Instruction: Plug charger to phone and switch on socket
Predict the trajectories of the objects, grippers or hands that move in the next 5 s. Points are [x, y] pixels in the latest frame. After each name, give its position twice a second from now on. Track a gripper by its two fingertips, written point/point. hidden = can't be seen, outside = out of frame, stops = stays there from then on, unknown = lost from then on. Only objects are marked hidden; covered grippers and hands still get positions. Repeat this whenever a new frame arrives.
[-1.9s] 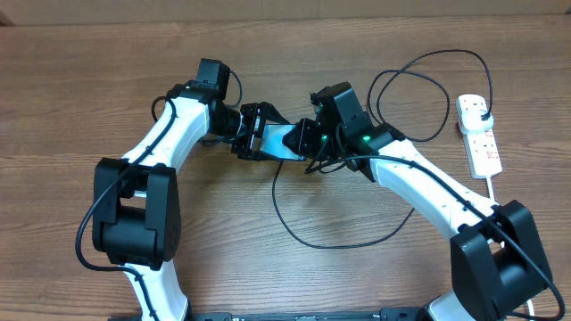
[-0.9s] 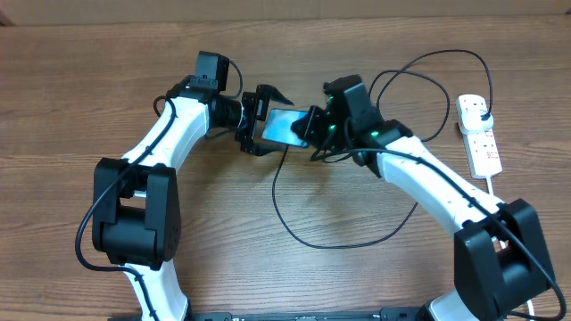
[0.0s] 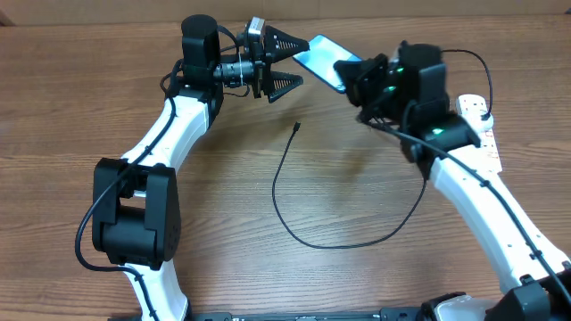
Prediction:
blue-screen smartphone: [329, 64] [320, 67] [311, 69] [302, 70] [299, 70] [297, 70] [294, 69] [277, 73] [234, 89] [223, 88] [217, 85]
robot's left gripper: [302, 78]/[307, 46] [303, 77]/[306, 46] [305, 74]/[306, 57] [305, 74]/[306, 58] [305, 70]/[305, 60] [304, 65]/[305, 62] [304, 64]/[304, 63] [282, 64]/[282, 63] [239, 81]/[239, 81] [230, 80]/[230, 80] [227, 78]/[227, 78]
robot's right gripper: [336, 69]/[336, 69] [319, 74]/[319, 74] [314, 76]/[314, 76] [304, 76]/[304, 76] [303, 77]/[303, 77] [303, 76]/[303, 76] [302, 68]/[304, 81] [318, 83]/[328, 102] [334, 131]/[355, 138] [322, 115]/[341, 120] [293, 118]/[306, 123]

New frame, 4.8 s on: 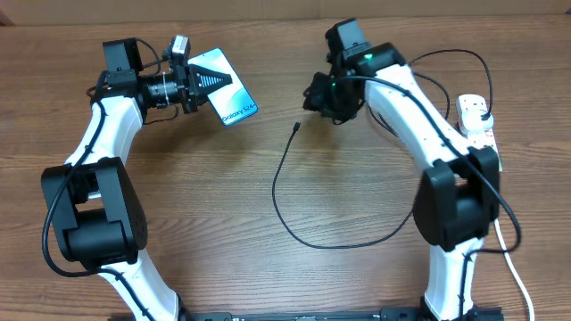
blue-screen smartphone: [223, 86] [207, 84] [205, 84] [205, 84] [206, 84] [207, 84] [206, 84] [232, 86] [252, 88] [255, 87] [261, 90]
black charger cable plug: [296, 128] hidden hidden hidden hidden hidden [294, 121] [293, 131] [290, 140] [282, 148] [279, 146]
robot's left gripper: [229, 79]/[229, 79] [213, 76]/[213, 76] [209, 76]/[209, 76] [211, 76]/[211, 76] [211, 76]/[211, 76] [212, 76]/[212, 76] [213, 75]/[213, 75] [235, 76]/[235, 76] [260, 80]/[260, 80] [261, 80]/[261, 80] [271, 83]/[271, 83]
robot's right gripper: [306, 107]/[321, 112] [286, 128]/[297, 132] [288, 125]/[298, 129] [289, 128]/[299, 132] [290, 128]/[298, 132] [292, 133]/[292, 133] [295, 125]/[295, 125] [290, 138]/[290, 138] [302, 149]/[302, 149] [285, 157]/[285, 157] [279, 157]/[279, 157]

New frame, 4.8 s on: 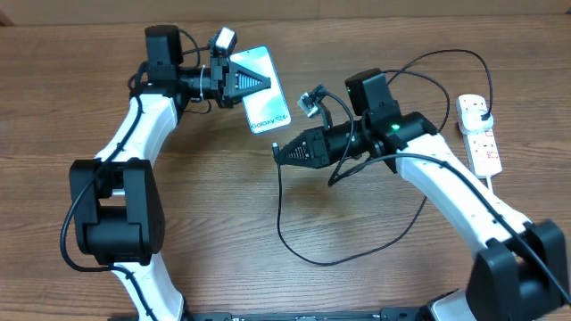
blue-screen smartphone: [260, 89] [265, 91] [276, 95] [278, 96] [278, 96] [278, 96] [277, 90] [278, 82] [278, 81] [281, 82] [283, 83]
black charger cable plug: [276, 150] [285, 143] [294, 144] [294, 144] [293, 144] [292, 143] [291, 141] [290, 138] stops
robot's left gripper: [269, 82]/[269, 82] [271, 83]/[271, 83] [284, 88]/[284, 88] [287, 90]/[287, 90] [288, 90]/[288, 90] [288, 89]/[288, 89] [288, 87]/[288, 87] [288, 75]/[288, 75] [288, 75]/[288, 75] [288, 75]/[288, 75] [293, 77]/[293, 77]
robot's right gripper: [279, 159]/[279, 159] [292, 146]/[292, 146] [296, 153]/[296, 153] [296, 153]/[296, 153] [296, 153]/[296, 153] [295, 152]/[295, 152] [294, 151]/[294, 151] [292, 147]/[292, 147] [291, 140]/[291, 140] stops

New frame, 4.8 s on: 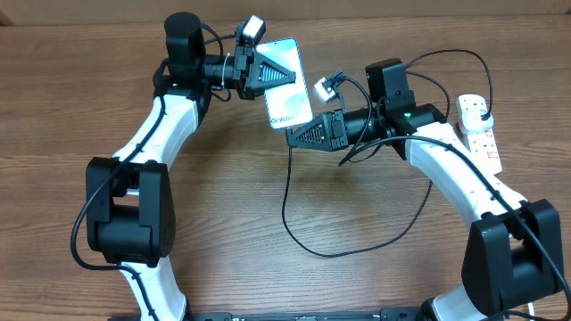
robot's left gripper: [293, 77]/[293, 77] [292, 76]/[292, 76] [291, 76]/[291, 76] [289, 75]/[289, 75] [289, 75]/[289, 75] [289, 75]/[289, 75] [291, 76]/[291, 76] [291, 76]/[291, 76] [290, 74]/[290, 73] [289, 73]/[289, 73] [277, 70]/[277, 70]

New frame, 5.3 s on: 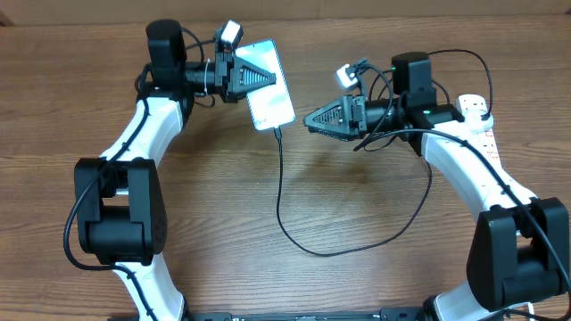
blue-screen smartphone: [266, 85] [266, 106] [262, 140] [247, 153] [244, 154] [243, 156] [243, 155] [244, 154] [243, 155] [240, 156] [245, 158]
black charger cable plug: [277, 132] [280, 148] [272, 179] [254, 193] [251, 193] [250, 193] [249, 192] [251, 192] [251, 192] [249, 193] [254, 193]
robot's left gripper: [274, 79]/[274, 79] [275, 97]/[275, 97] [262, 144]/[262, 143] [249, 145]/[249, 145] [247, 149]/[247, 149] [245, 153]/[246, 153] [238, 156]/[246, 152] [236, 157]/[247, 151] [237, 156]/[246, 152] [241, 154]/[242, 154] [237, 156]/[246, 152]
robot's right gripper: [308, 122]/[310, 125] [319, 134]/[332, 142] [325, 140]/[341, 148] [326, 141]/[342, 149] stops

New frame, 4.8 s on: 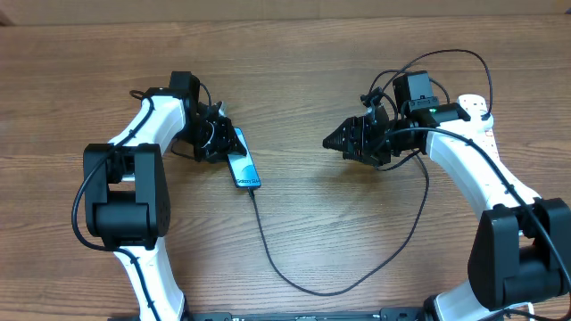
blue-screen smartphone: [241, 158] [250, 158] stops
robot's left gripper: [238, 156]/[246, 152] [235, 157]/[247, 151] [217, 143]/[238, 131] [174, 83]/[208, 61] [158, 84]/[197, 62] [152, 85]/[192, 64] stops
robot's right gripper: [326, 144]/[343, 153] [326, 145]/[343, 153] [330, 150]/[346, 157] [355, 139]/[378, 144] [404, 150]/[428, 159] [409, 152]/[434, 162] [412, 156]/[433, 165] [414, 151]/[433, 161] [482, 143]/[484, 145] [519, 128]/[519, 129] [520, 118]/[520, 118]

